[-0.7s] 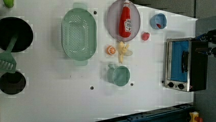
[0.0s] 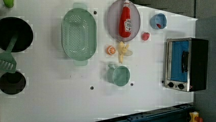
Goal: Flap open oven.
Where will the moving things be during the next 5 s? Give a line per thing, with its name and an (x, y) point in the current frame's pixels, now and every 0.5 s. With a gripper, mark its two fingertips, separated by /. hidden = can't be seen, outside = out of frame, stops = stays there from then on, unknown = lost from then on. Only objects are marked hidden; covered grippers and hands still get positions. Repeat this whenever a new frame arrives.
blue oven door with black handle: (179, 61) (179, 61) (179, 61) (179, 61) (179, 61) (179, 61) (179, 61) (178, 61) (173, 61) (164, 60) (160, 60)
robot gripper: outside (209, 70)/(211, 73) (211, 70)/(212, 71) (213, 68)/(215, 67) (199, 66)/(201, 65) (186, 63)/(190, 63) (185, 63)/(189, 63) (182, 63)/(186, 63) (173, 62)/(174, 62) (158, 61)/(156, 61) (152, 62)/(148, 62)

